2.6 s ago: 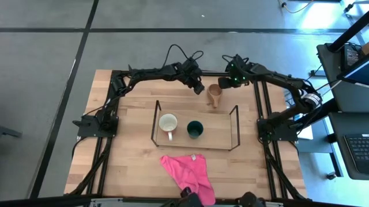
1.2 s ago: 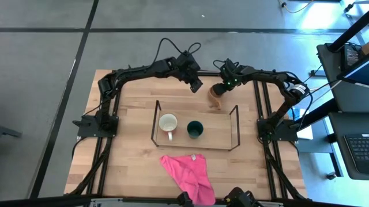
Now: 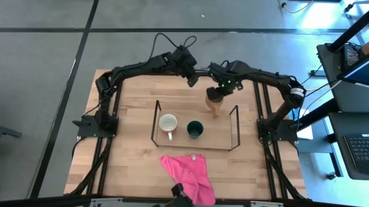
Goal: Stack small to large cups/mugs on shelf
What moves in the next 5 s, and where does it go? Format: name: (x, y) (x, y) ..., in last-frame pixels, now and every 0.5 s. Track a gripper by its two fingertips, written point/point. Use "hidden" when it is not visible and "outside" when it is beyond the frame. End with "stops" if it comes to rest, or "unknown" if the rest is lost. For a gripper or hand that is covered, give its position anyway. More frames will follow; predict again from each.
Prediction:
wooden cup with handle: (214, 103) (215, 114) (215, 124) (217, 130) (218, 128) (219, 126) (225, 123) stops
robot's left gripper: (198, 75)/(200, 77) (193, 67)/(194, 69) stops
robot's right gripper: (220, 96)/(222, 96) (224, 110)/(226, 110) (223, 119)/(224, 119) (225, 125)/(227, 125) (225, 123)/(228, 122) (225, 120)/(229, 120) (227, 120)/(230, 119) (220, 116)/(220, 116) (214, 118)/(215, 118) (209, 121)/(209, 121) (213, 123)/(213, 123)

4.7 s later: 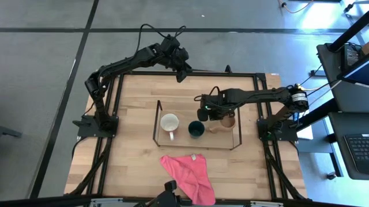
robot's right gripper: (210, 120)/(211, 120) (213, 124)/(213, 124) (213, 128)/(213, 128) (211, 127)/(212, 127) (210, 126)/(210, 126) (215, 129)/(215, 129) (217, 130)/(217, 130) (221, 116)/(221, 116) (227, 112)/(227, 112) stops

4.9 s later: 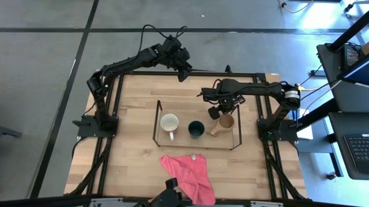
robot's right gripper: (227, 113)/(227, 113) (225, 114)/(225, 114) (223, 117)/(224, 117) (219, 120)/(219, 120) (214, 117)/(214, 117) (219, 114)/(219, 114) (225, 115)/(225, 115) (225, 122)/(225, 122) (220, 124)/(220, 124) stops

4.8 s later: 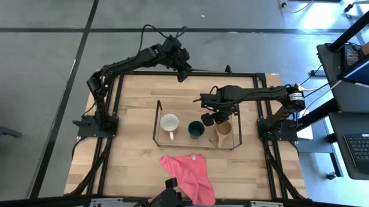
robot's left gripper: (192, 68)/(192, 70) (192, 68)/(192, 70) (191, 67)/(192, 70) (191, 67)/(192, 70) (193, 67)/(194, 70) (193, 62)/(194, 64) (188, 82)/(188, 84) (182, 108)/(182, 111) (147, 92)/(147, 95) (139, 108)/(138, 112) (132, 106)/(130, 110)
robot's right gripper: (218, 124)/(218, 124) (220, 125)/(220, 125) (219, 126)/(219, 126) (219, 126)/(219, 126) (215, 121)/(216, 120) (214, 72)/(215, 72) (202, 95)/(203, 94) (208, 119)/(208, 118) (238, 109)/(238, 108) (245, 109)/(244, 108) (259, 111)/(259, 110)

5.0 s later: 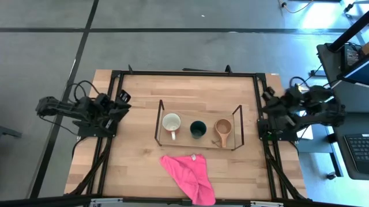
robot's left gripper: (132, 106)/(130, 110) (135, 105)/(134, 109) (143, 106)/(142, 109) (145, 106)/(144, 109) (150, 108)/(149, 111) (151, 110)/(151, 112) (152, 113)/(152, 115) stops
robot's right gripper: (259, 111)/(259, 110) (264, 114)/(263, 113) (256, 122)/(255, 121) (243, 124)/(243, 123) (239, 125)/(239, 124) (236, 126)/(236, 125) stops

